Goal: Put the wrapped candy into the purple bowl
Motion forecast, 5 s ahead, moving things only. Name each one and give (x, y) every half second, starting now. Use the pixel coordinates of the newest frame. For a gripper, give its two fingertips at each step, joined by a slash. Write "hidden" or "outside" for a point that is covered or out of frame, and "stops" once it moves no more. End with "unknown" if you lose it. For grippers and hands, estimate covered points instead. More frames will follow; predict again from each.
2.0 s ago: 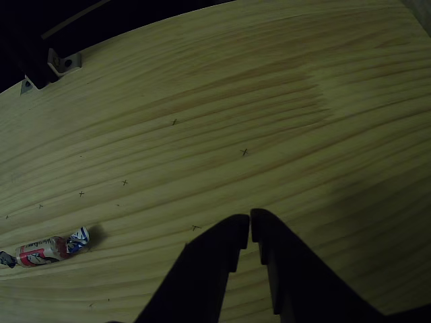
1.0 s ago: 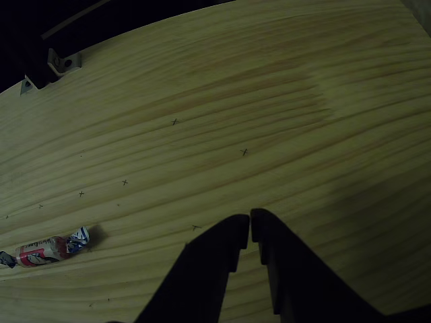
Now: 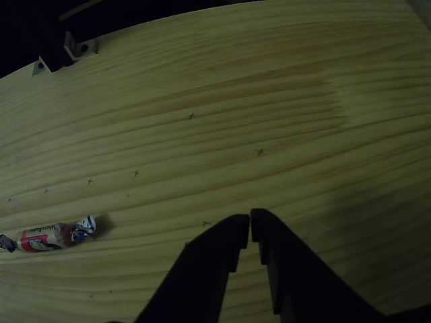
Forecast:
White Rabbit wrapped candy: (46, 238) (46, 247) (75, 221) (120, 177) (175, 123) (205, 150) (220, 170) (216, 181) (212, 191) (220, 195) (232, 198)
black gripper: (247, 216)/(253, 211) (247, 216)/(253, 211) (247, 216)/(253, 211) (247, 216)/(253, 211) (247, 216)/(253, 211) (208, 213)/(253, 211) (183, 211)/(253, 211) (179, 211)/(253, 211) (176, 211)/(253, 211) (192, 212)/(253, 211) (212, 212)/(254, 211)

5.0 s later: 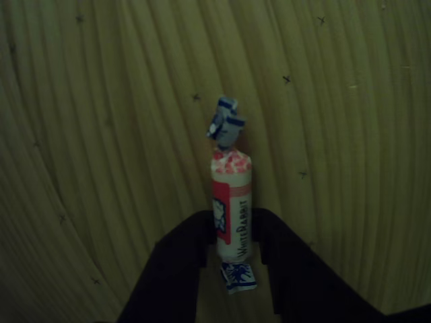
White Rabbit wrapped candy: (232, 198) (232, 197) (231, 198) (231, 198) (232, 197) (232, 197) (232, 198) (232, 192) (232, 176) (38, 212) hidden
black gripper: (212, 212)/(254, 211) (212, 212)/(254, 211) (212, 212)/(254, 211) (212, 212)/(254, 211) (212, 212)/(254, 211) (212, 212)/(254, 211) (210, 212)/(253, 211) (203, 212)/(253, 211) (193, 211)/(253, 211) (247, 216)/(253, 211) (247, 216)/(253, 211)

